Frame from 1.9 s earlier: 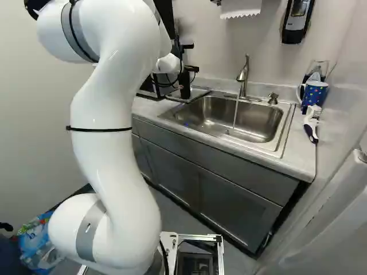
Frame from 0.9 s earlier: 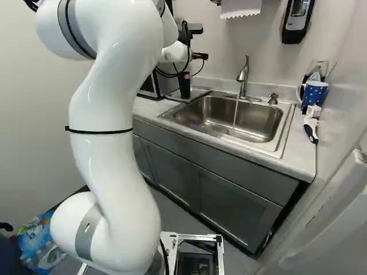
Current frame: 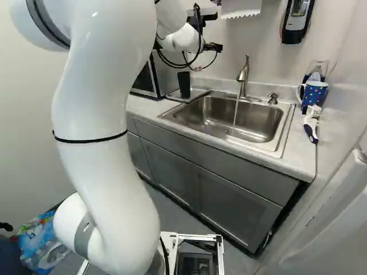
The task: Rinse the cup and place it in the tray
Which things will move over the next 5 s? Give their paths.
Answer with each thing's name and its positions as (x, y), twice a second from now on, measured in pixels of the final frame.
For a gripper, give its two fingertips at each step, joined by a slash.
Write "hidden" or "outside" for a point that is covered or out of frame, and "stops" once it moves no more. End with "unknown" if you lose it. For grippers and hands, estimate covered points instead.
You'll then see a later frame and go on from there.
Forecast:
black gripper with orange fingertips: (192, 53)/(218, 51) (200, 50)/(227, 47) (209, 47)/(236, 45) (216, 47)/(243, 45) (219, 49)/(246, 46) (221, 51)/(247, 49) (222, 54)/(247, 52) (222, 57)/(246, 55) (221, 59)/(245, 58) (221, 60)/(245, 59) (219, 57)/(244, 55)

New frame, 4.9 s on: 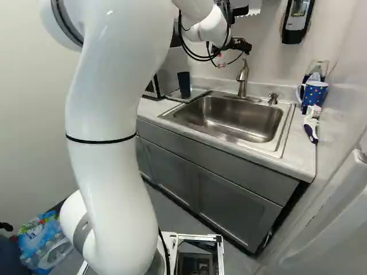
black gripper with orange fingertips: (220, 56)/(245, 55) (213, 58)/(240, 57) (207, 62)/(235, 62) (203, 70)/(231, 71) (202, 79)/(230, 80) (204, 88)/(232, 90) (207, 91)/(236, 94) stops

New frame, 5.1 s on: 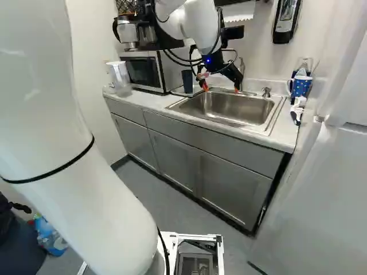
black gripper with orange fingertips: (207, 91)/(236, 94) (207, 91)/(236, 94) (207, 91)/(236, 94) (207, 91)/(236, 94) (206, 92)/(235, 95) (203, 94)/(232, 98) (197, 99)/(225, 103) (188, 104)/(215, 108) (177, 110)/(202, 113) (167, 117)/(194, 120) (160, 124)/(187, 126)

